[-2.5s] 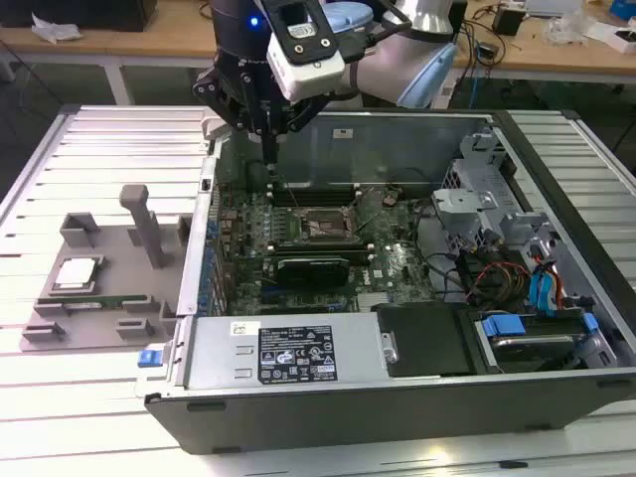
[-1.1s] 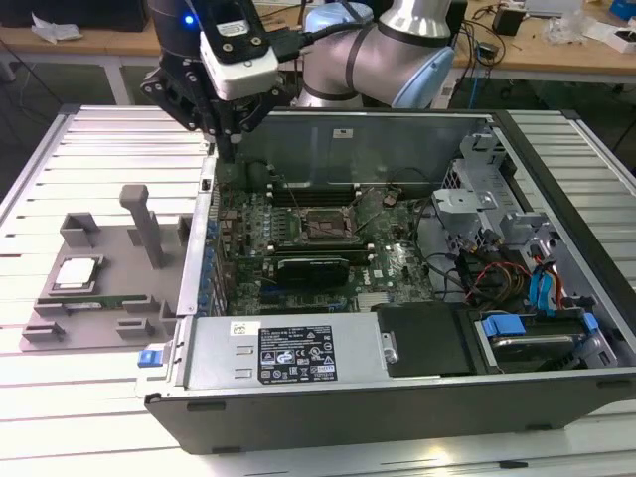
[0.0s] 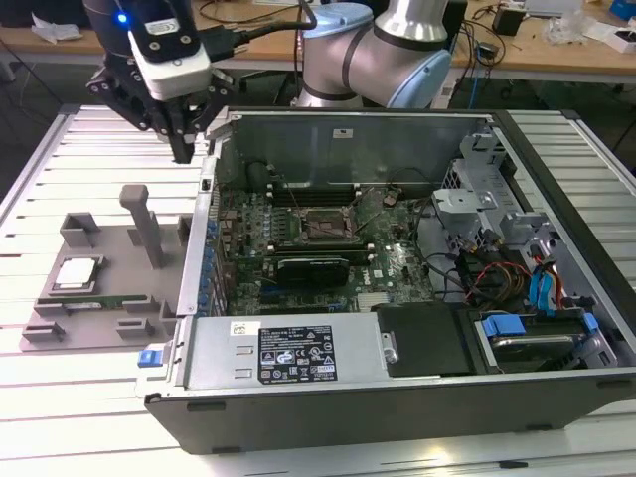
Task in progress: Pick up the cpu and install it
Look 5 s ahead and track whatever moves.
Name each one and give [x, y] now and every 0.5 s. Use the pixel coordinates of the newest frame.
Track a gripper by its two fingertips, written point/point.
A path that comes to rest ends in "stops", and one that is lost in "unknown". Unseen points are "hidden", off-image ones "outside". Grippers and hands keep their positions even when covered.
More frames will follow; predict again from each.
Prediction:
gripper: [193, 168]/[193, 168] [174, 168]/[173, 168] [156, 168]/[156, 168] [141, 168]/[141, 168] [127, 169]/[127, 169] [116, 169]/[115, 169] [104, 169]/[103, 169] [89, 169]/[89, 169] [73, 169]/[73, 169] [64, 169]/[63, 169] [55, 169]/[54, 169]

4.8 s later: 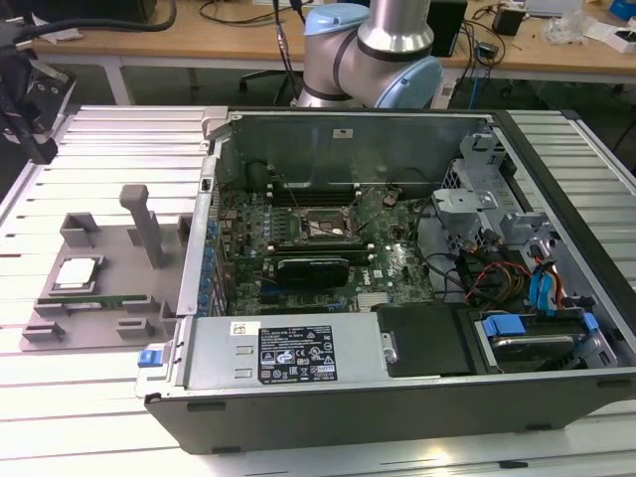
gripper: [59, 169]/[58, 169] [47, 169]/[47, 169] [32, 170]/[31, 169] [20, 170]/[19, 170] [6, 170]/[5, 170] outside outside outside outside [4, 170]/outside [18, 169]/outside

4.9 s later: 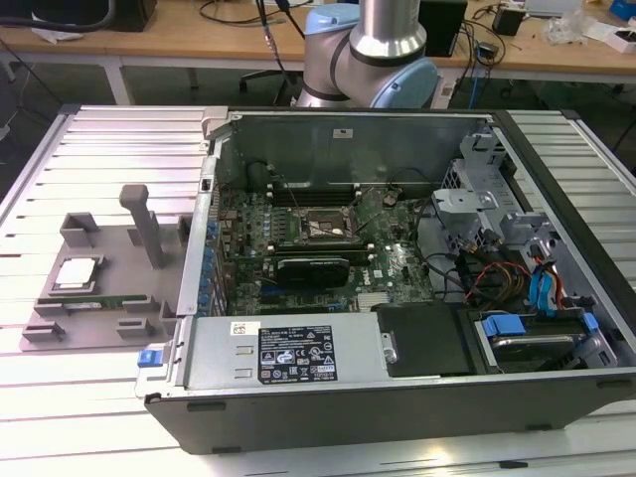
gripper: [18, 169]/outside [16, 174]/outside [19, 175]/outside [19, 175]/outside [20, 176]/outside [21, 178]/outside [22, 179]/outside [23, 180]/outside [24, 182]/outside stops

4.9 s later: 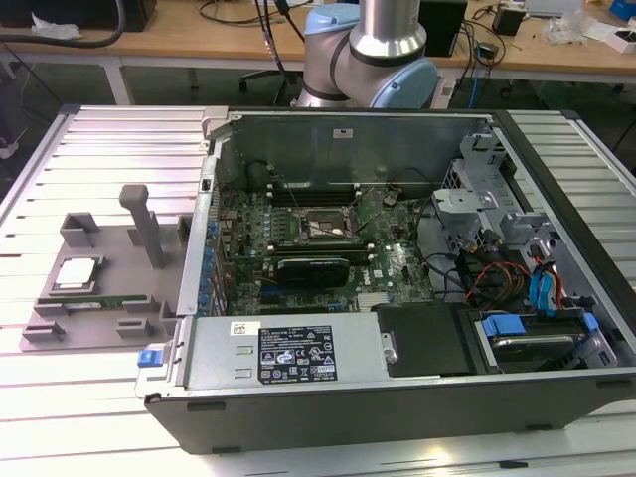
gripper: [26, 185]/outside [27, 186]/outside [28, 189]/outside [29, 190]/outside [30, 192]/outside [31, 194]/outside [33, 196]/outside [34, 198]/outside [35, 200]/outside stops

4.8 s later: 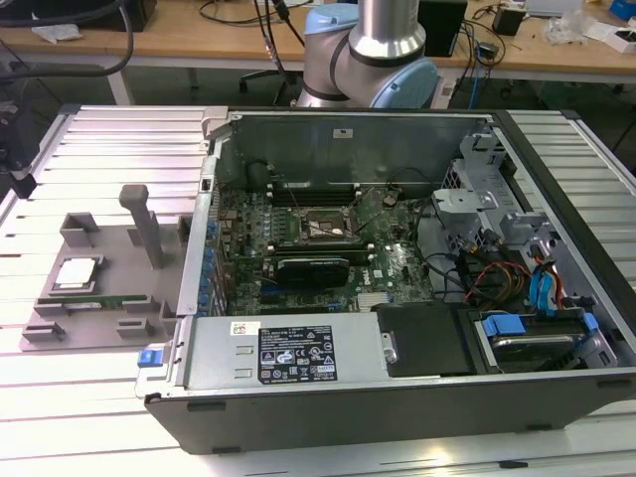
gripper: [37, 202]/outside [38, 204]/outside [39, 207]/outside [41, 209]/outside [42, 211]/outside [43, 213]/outside [44, 214]/outside [46, 217]/outside [47, 218]/outside stops

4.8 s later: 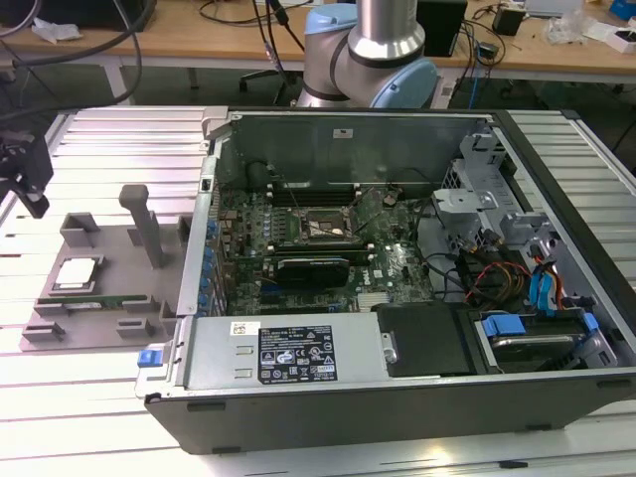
gripper: [49, 221]/[2, 221] [50, 223]/[3, 222] [51, 225]/[5, 224] [52, 227]/[6, 226] [53, 229]/[8, 229] [56, 234]/[11, 233] [58, 236]/[12, 237] [59, 237]/[13, 239] [61, 238]/[15, 240] stops

